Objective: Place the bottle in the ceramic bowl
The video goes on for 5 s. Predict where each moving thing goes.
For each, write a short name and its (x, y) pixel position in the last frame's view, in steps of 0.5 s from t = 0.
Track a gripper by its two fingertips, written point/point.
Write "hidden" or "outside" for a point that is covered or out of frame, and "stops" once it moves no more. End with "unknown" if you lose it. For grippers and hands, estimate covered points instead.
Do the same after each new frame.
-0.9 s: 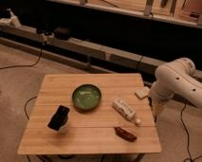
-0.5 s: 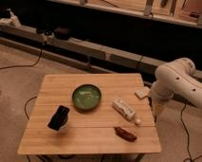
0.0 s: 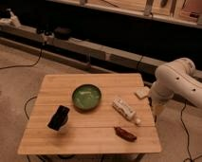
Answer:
white plastic bottle: (125, 110) (125, 110) (125, 110) (125, 110) (125, 110) (125, 110) (125, 110) (125, 110) (125, 110) (125, 110) (123, 101)
robot's right gripper: (155, 115)/(150, 96) (155, 115)/(150, 96) (155, 115)/(150, 96) (151, 111)/(148, 93) (143, 108)/(143, 94) (135, 106)/(138, 87) (129, 109)/(132, 90) (126, 112)/(130, 95) (120, 114)/(126, 98) (119, 115)/(125, 100) (121, 112)/(125, 104)

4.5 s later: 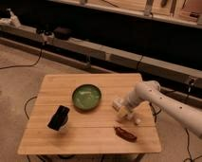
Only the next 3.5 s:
white plastic bottle: (125, 110) (123, 101) (121, 92) (116, 82) (107, 77) (103, 79) (97, 82) (91, 84)
robot's right gripper: (119, 115)/(125, 100) (121, 112)/(125, 104) (119, 100)/(120, 98) (115, 83)/(115, 81) (105, 78)/(105, 76) (104, 79)/(104, 77) (96, 85)/(96, 83) (89, 87)/(89, 83)

